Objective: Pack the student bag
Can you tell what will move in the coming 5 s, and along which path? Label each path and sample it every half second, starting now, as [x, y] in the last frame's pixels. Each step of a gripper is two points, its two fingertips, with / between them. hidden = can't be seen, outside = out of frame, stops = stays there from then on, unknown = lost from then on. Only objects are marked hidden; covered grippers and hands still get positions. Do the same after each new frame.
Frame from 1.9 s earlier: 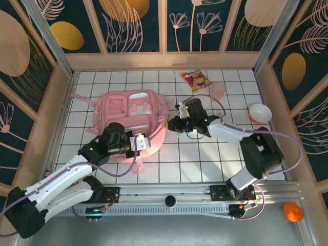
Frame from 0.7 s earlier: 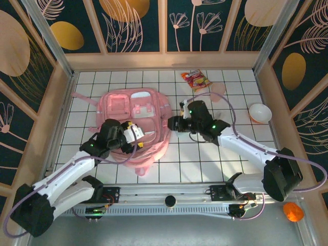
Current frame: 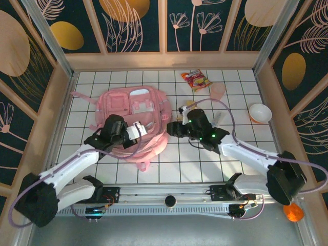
pink backpack: [134, 124] [135, 124] [136, 124] [137, 124] [136, 128] [135, 130] [134, 131] [134, 131] [135, 130] [135, 126] [136, 124]
robot's left gripper: [139, 132]/[140, 132] [138, 127]/[138, 127] [138, 120]/[139, 120] [139, 119]/[139, 119] [135, 124]/[135, 124] [134, 133]/[134, 133] [134, 134]/[134, 134] [135, 134]/[135, 134] [135, 133]/[135, 133] [133, 127]/[133, 127] [133, 124]/[133, 124]
robot's right gripper: [167, 126]/[174, 126] [171, 116]/[180, 106] [155, 147]/[160, 131] [146, 150]/[152, 137] [165, 137]/[174, 122] [172, 124]/[176, 113] [164, 126]/[164, 117] [164, 130]/[164, 125] [163, 125]/[163, 125] [164, 120]/[164, 120] [161, 125]/[161, 125]

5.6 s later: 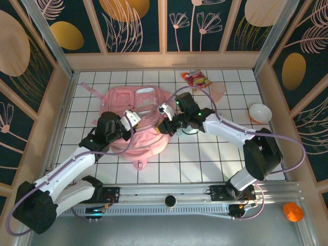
pink backpack: [137, 122] [137, 121] [138, 119] [137, 118] [135, 116] [133, 114] [134, 112] [138, 115] stops
robot's left gripper: [136, 120]/[136, 120] [139, 117]/[139, 117] [142, 116]/[142, 116] [143, 112]/[144, 112] [141, 111]/[141, 111] [141, 104]/[141, 103] [144, 99]/[145, 99] [146, 105]/[146, 105] [147, 107]/[147, 107] [126, 112]/[137, 114] [127, 134]/[138, 133]
robot's right gripper: [156, 130]/[156, 130] [149, 130]/[149, 130] [143, 132]/[143, 132] [143, 131]/[143, 131] [143, 129]/[143, 129] [141, 129]/[141, 129] [138, 132]/[144, 135] [157, 109]/[163, 114] [153, 108]/[154, 110] [152, 107]/[152, 107] [149, 103]/[149, 104]

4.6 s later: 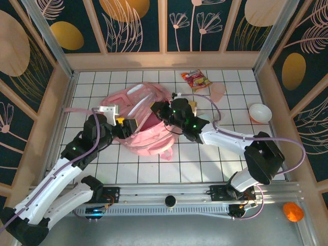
robot's left gripper: [124, 119]/[135, 120] [127, 134]/[138, 133] [130, 133]/[136, 131] [132, 131]/[137, 130] [132, 131]/[138, 130] [132, 134]/[137, 134] [131, 133]/[131, 133] [134, 134]/[134, 134] [132, 134]/[132, 134] [129, 134]/[129, 134] [137, 134]/[137, 134]
robot's right gripper: [151, 106]/[151, 106] [148, 103]/[149, 103] [148, 102]/[148, 103] [149, 102]/[149, 102] [149, 103]/[149, 103] [148, 104]/[149, 104] [149, 105]/[149, 105] [150, 102]/[150, 102] [150, 103]/[150, 103] [156, 102]/[156, 102] [156, 109]/[160, 115]

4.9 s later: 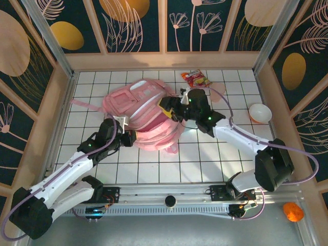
light blue pencil case: [197, 120] [197, 120] [197, 119] [197, 119] [197, 119] [198, 119] [199, 118] [201, 116] stops
robot's left gripper: [135, 134]/[135, 134] [139, 133]/[139, 133] [139, 133]/[139, 133] [139, 132]/[139, 132] [139, 132]/[140, 132] [141, 130]/[141, 130] [142, 131]/[142, 131] [132, 128]/[132, 128] [122, 119]/[122, 119] [118, 103]/[130, 112] [134, 106]/[142, 120]
robot's right gripper: [158, 104]/[163, 110] [147, 117]/[151, 124] [149, 118]/[153, 126] [149, 119]/[154, 127] [152, 119]/[157, 128] [157, 119]/[162, 128] [155, 112]/[158, 118] [158, 112]/[158, 113] [158, 107]/[159, 107] [151, 104]/[151, 105] [147, 104]/[147, 105]

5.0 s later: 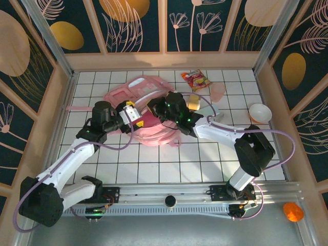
pink backpack: [145, 110] [142, 110] [139, 111] [137, 112] [142, 112] [146, 112] [146, 112] [143, 115] [141, 119] stops
robot's left gripper: [134, 106]/[142, 120] [138, 112]/[138, 112] [137, 117]/[137, 117] [135, 119]/[135, 119] [129, 117]/[131, 120] [125, 106]/[135, 125] [137, 105]/[143, 121] [139, 114]/[140, 115] [135, 117]/[136, 118] [135, 113]/[136, 114] [135, 113]/[136, 114]
robot's right gripper: [147, 104]/[147, 105] [153, 100]/[156, 108] [164, 102]/[166, 111] [155, 106]/[157, 115] [156, 115]/[157, 115] [155, 114]/[155, 114] [154, 114]/[154, 114] [152, 111]/[152, 112] [164, 106]/[171, 115] [198, 113]/[208, 123] [189, 112]/[199, 123]

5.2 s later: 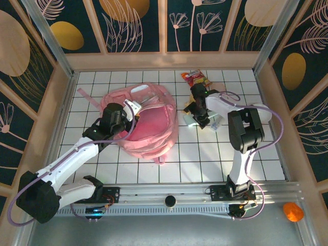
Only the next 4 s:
light blue pencil case: [202, 114] [202, 114] [202, 115] [204, 117] [204, 118] [205, 112] [191, 106] [167, 114] [155, 117]
robot's left gripper: [135, 113]/[136, 114] [135, 114]/[137, 115] [136, 114]/[137, 115] [136, 114]/[137, 115] [136, 114]/[137, 115] [137, 114]/[138, 115] [140, 110]/[141, 111] [140, 106]/[141, 106] [141, 105]/[142, 105]
robot's right gripper: [189, 115]/[199, 126] [186, 112]/[197, 123] [188, 118]/[199, 127] [192, 117]/[206, 127] [192, 119]/[203, 126] [197, 120]/[205, 127] [185, 112]/[195, 112] [160, 123]/[168, 127] [147, 123]/[153, 131]

